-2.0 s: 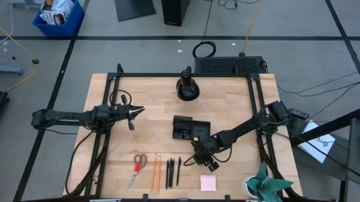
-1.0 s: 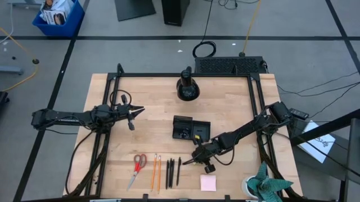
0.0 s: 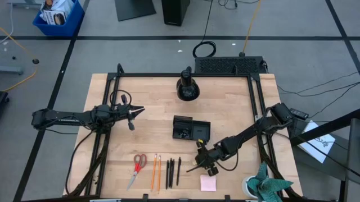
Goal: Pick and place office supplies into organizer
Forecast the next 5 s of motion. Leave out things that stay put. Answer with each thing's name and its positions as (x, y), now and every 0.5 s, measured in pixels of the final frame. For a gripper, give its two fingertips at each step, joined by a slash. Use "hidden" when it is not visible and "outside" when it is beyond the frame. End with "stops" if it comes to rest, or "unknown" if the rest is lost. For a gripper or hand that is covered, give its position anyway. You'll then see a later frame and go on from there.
small yellow-green eraser: (195, 163) (195, 163) (195, 163) (186, 152) (178, 141) (180, 133) stops
robot's right gripper: (199, 161)/(197, 155) (199, 163)/(198, 160) (197, 163)/(196, 160) (190, 161)/(189, 158) (180, 141)/(180, 138) (181, 131)/(181, 128) (182, 131)/(183, 128) (182, 132)/(183, 127) (179, 133)/(180, 128) (187, 146)/(187, 145) (195, 134)/(195, 134)

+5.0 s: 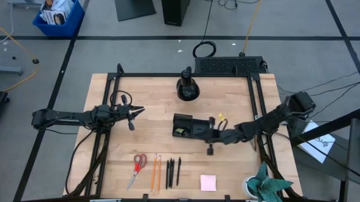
robot's left gripper: (145, 107)/(145, 109) (144, 106)/(145, 108) (144, 107)/(145, 108) (144, 106)/(145, 108) (145, 108)/(145, 110) (146, 113)/(146, 115) (146, 116)/(146, 117) (146, 122)/(145, 124) (162, 134)/(162, 136) (176, 148)/(177, 150) (183, 168)/(183, 170)
robot's right gripper: (195, 134)/(195, 134) (207, 130)/(207, 130) (217, 118)/(217, 118) (222, 119)/(222, 119) (222, 121)/(222, 121) (223, 120)/(223, 120) (223, 120)/(223, 120) (224, 118)/(224, 117) stops

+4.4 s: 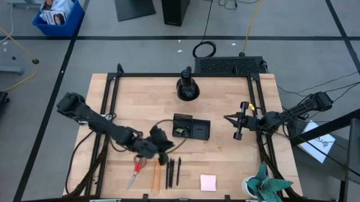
robot's left gripper: (174, 144)/(175, 146) (182, 164)/(182, 166) (184, 170)/(185, 172) (187, 168)/(188, 169) (167, 166)/(168, 168) (171, 164)/(172, 165) (159, 159)/(160, 161) (156, 158)/(159, 160) (154, 159)/(159, 162) stops

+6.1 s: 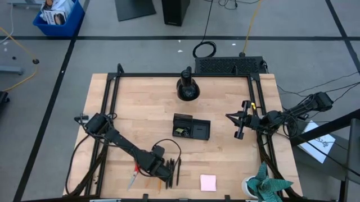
orange pencil: (154, 172) (158, 169) (163, 166) (173, 153) (184, 137) (195, 121) (191, 113) (189, 115) stops
robot's left gripper: (157, 161)/(159, 162) (160, 157)/(161, 158) (166, 147)/(167, 147) (169, 122)/(170, 123) (184, 109)/(185, 110) (203, 116)/(203, 116) (196, 111)/(196, 111) (194, 112)/(194, 112) (195, 113)/(195, 113) stops

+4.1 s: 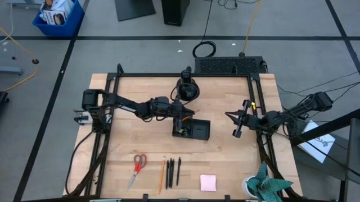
robot's left gripper: (195, 113)/(195, 114) (194, 115)/(194, 115) (193, 114)/(194, 115) (193, 114)/(193, 115) (193, 114)/(194, 119) (186, 110)/(188, 116) (175, 151)/(178, 156) (171, 159)/(176, 163) (161, 160)/(166, 163) (162, 158)/(167, 161) (159, 159)/(164, 162)

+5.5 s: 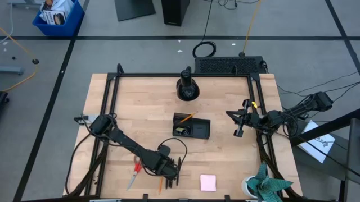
orange pencil: (161, 175) (162, 175) (157, 175) (169, 150) (180, 125) (187, 109) (185, 113) (185, 116) stops
robot's left gripper: (161, 160)/(166, 163) (161, 162)/(165, 164) (164, 163)/(165, 163) (168, 145)/(168, 145) (183, 114)/(183, 114) (195, 111)/(195, 111) (188, 109)/(188, 109) (192, 113)/(192, 113) (191, 113)/(191, 114) (192, 112)/(192, 115) (192, 110)/(194, 116)

